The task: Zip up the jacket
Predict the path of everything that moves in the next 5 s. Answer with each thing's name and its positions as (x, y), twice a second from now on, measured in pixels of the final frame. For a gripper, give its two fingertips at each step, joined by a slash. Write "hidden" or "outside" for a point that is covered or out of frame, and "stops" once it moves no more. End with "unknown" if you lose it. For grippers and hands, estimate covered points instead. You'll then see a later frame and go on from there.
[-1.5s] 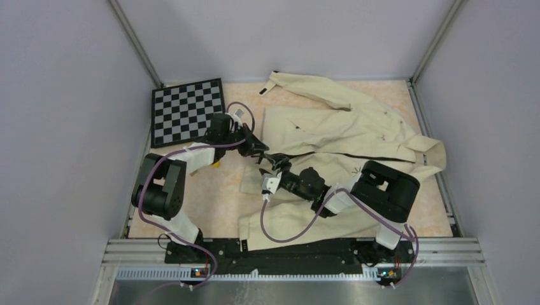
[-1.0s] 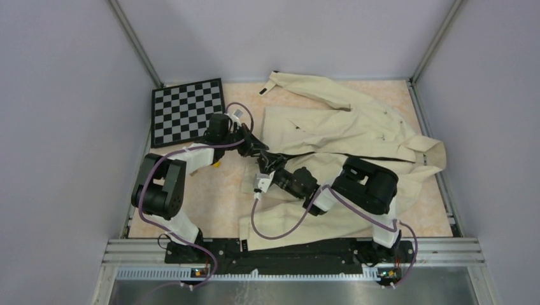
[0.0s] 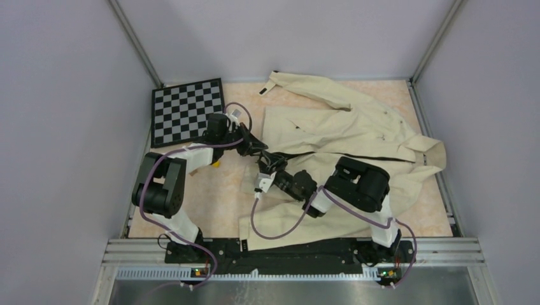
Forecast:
robot's right gripper: (258, 159)/(261, 151) (257, 164)/(259, 159) (252, 159)/(254, 154) (253, 158)/(254, 152) (253, 153)/(253, 152) (258, 155)/(259, 155) (263, 152)/(263, 152) (269, 149)/(272, 147) (273, 152)/(285, 145) (271, 171)/(275, 154) (256, 166)/(257, 157)

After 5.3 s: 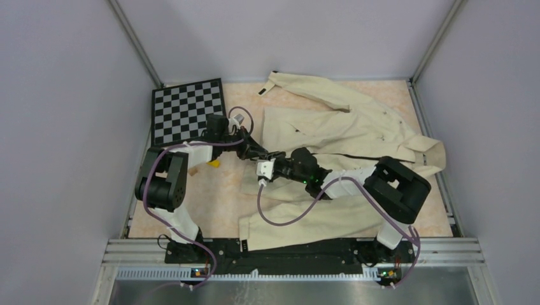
robot's left gripper: (267, 152)/(267, 152) (268, 152)/(268, 152) (267, 152)/(267, 152) (267, 152)/(267, 152) (268, 153)/(268, 153) (269, 153)/(269, 153) (268, 153)/(268, 153) (263, 156)/(267, 151) (259, 164)/(263, 161) (270, 165)/(270, 165) (257, 151)/(257, 151)
robot's right gripper: (257, 161)/(258, 154) (255, 163)/(255, 158) (254, 162)/(254, 158) (255, 158)/(255, 157) (263, 157)/(263, 156) (274, 155)/(275, 155) (272, 160)/(273, 159) (266, 163)/(267, 162) (266, 161)/(267, 160) (266, 160)/(266, 159) (286, 154)/(286, 153)

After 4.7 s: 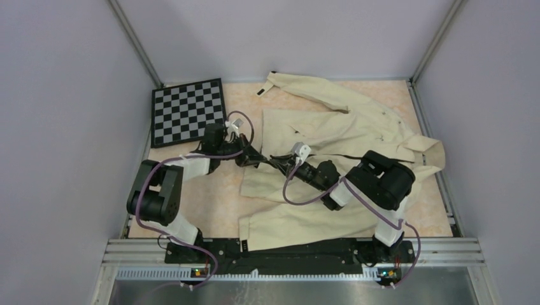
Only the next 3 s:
cream jacket with black zipper: (334, 163) (332, 163) (330, 163) (328, 163) (327, 166) (322, 167) (321, 167)
robot's left gripper: (266, 159)/(266, 159) (256, 149)/(256, 149) (249, 140)/(249, 140) (246, 141)/(246, 141) (247, 146)/(247, 146) (239, 149)/(251, 143) (229, 125)/(248, 126)
robot's right gripper: (271, 157)/(272, 156) (305, 149)/(306, 148) (363, 133)/(364, 133) (413, 149)/(414, 149) (452, 163)/(452, 163) (438, 117)/(460, 135) (371, 86)/(393, 95)

